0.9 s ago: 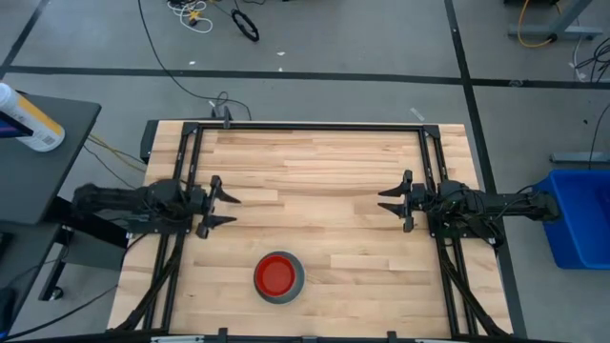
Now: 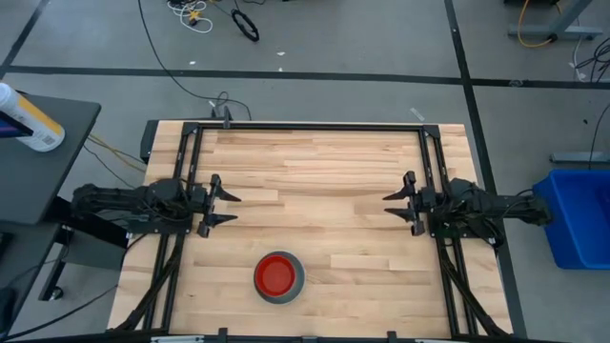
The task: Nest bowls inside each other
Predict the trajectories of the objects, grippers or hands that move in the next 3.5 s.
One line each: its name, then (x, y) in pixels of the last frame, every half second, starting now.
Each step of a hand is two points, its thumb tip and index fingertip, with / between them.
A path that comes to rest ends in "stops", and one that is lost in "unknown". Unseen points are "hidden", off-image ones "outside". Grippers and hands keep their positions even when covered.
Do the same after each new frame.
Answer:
human hand: outside outside outside outside outside (0, 322)/(10, 306) (0, 316)/(9, 300) (0, 310)/(9, 293)

